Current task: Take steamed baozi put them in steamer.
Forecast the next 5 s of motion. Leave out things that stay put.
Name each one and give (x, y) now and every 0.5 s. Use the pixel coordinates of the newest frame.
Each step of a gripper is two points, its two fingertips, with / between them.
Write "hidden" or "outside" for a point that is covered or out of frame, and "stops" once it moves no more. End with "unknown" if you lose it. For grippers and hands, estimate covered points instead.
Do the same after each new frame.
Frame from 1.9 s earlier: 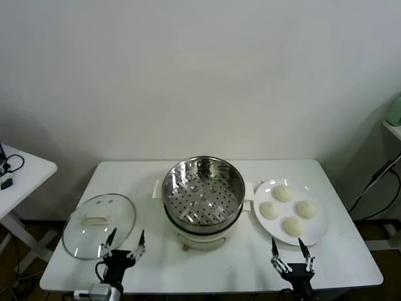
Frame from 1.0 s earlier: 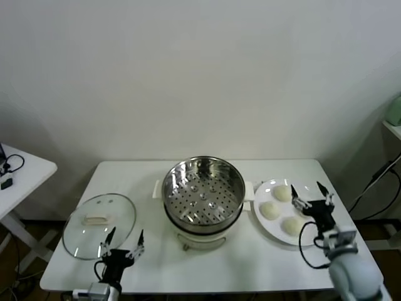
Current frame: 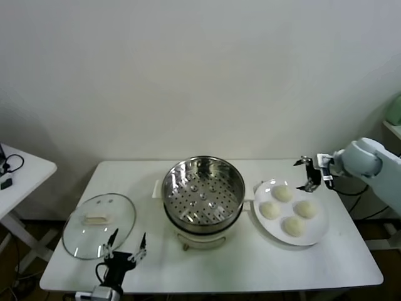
white steamed baozi: (283, 193) (283, 193) (283, 193) (281, 193) (279, 192) (278, 186) (260, 157) (221, 151) (215, 160) (208, 169) (206, 177)
robot's left gripper: (118, 229)/(145, 233) (117, 229)/(144, 233) (118, 231)/(145, 235) (118, 231)/(144, 235) (117, 231)/(144, 235) (116, 231)/(143, 235) (117, 231)/(144, 234) (116, 231)/(143, 235) (112, 231)/(139, 235) stops
robot's right gripper: (295, 173)/(299, 196) (290, 176)/(296, 196) (286, 182)/(290, 201) (282, 183)/(285, 201) (281, 186)/(283, 199) (279, 178)/(282, 190) (250, 143)/(258, 155) (203, 155)/(216, 163) (194, 169)/(209, 172) (196, 175)/(211, 177) (193, 173)/(215, 176)

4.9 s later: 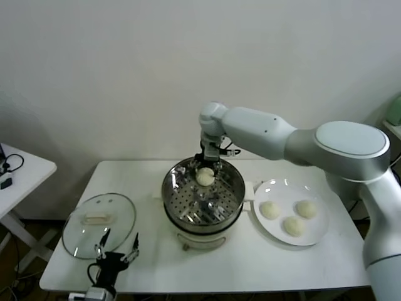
white steamed baozi: (270, 210) (270, 210) (270, 210) (270, 210) (270, 210) (270, 209) (272, 205) (270, 192) (239, 163) (209, 171) (185, 186)
robot's right gripper: (193, 174)/(215, 177) (208, 156)/(230, 167) (259, 159)/(271, 179) (269, 187)/(276, 208) (271, 198)/(276, 218) (271, 200)/(276, 220) (271, 203)/(274, 216) (278, 183)/(282, 196) (242, 151)/(246, 167) (193, 165)/(198, 181) (182, 179)/(187, 194)

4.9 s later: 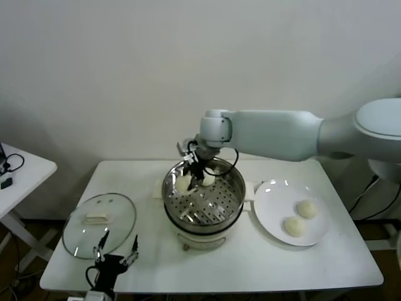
white steamed baozi: (185, 185) (183, 189) (182, 192) stops
white steamed baozi: (294, 226) (294, 226) (294, 226) (294, 226) (294, 226) (294, 226) (294, 226) (295, 225) (295, 218) (283, 183) (240, 171)
robot's right gripper: (183, 178)/(188, 192) (179, 183)/(186, 200) (196, 175)/(204, 197) (262, 179)/(270, 202) (290, 205)/(298, 229) (295, 213)/(303, 236) (295, 214)/(303, 236) (293, 216)/(300, 236) (296, 213)/(302, 229) (283, 172)/(292, 189) (226, 157)/(241, 172)

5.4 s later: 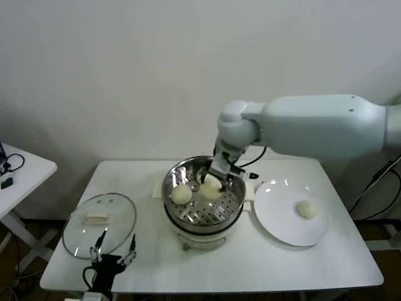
white steamed baozi: (211, 190) (202, 211) stops
white steamed baozi: (306, 209) (306, 209) (306, 209) (306, 209) (306, 209) (306, 209) (306, 209) (305, 207) (305, 194) (278, 164) (236, 169)
robot's right gripper: (203, 184)/(220, 193) (194, 206)/(212, 211) (189, 205)/(215, 211) (236, 180)/(257, 197) (289, 182)/(300, 204) (304, 193)/(314, 214) (304, 199)/(314, 219) (303, 203)/(311, 219) (304, 195)/(312, 210) (278, 157)/(287, 173) (231, 159)/(239, 177)

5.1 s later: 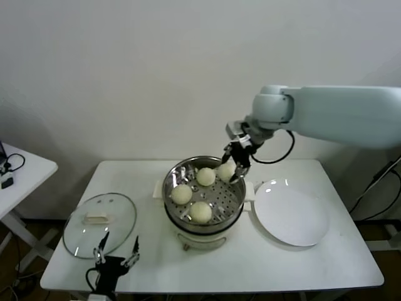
white steamed baozi: (227, 172) (222, 188) (221, 192) stops
robot's left gripper: (109, 232)/(137, 236) (107, 232)/(135, 235) (107, 231)/(135, 234) (108, 229)/(136, 232) (111, 223)/(139, 227) stops
robot's right gripper: (225, 164)/(233, 182) (218, 184)/(226, 200) (216, 183)/(224, 203) (228, 157)/(231, 181) (261, 151)/(251, 172) (266, 156)/(247, 173) (296, 214)/(273, 221) (307, 239)/(282, 242) (309, 243)/(282, 245) stops

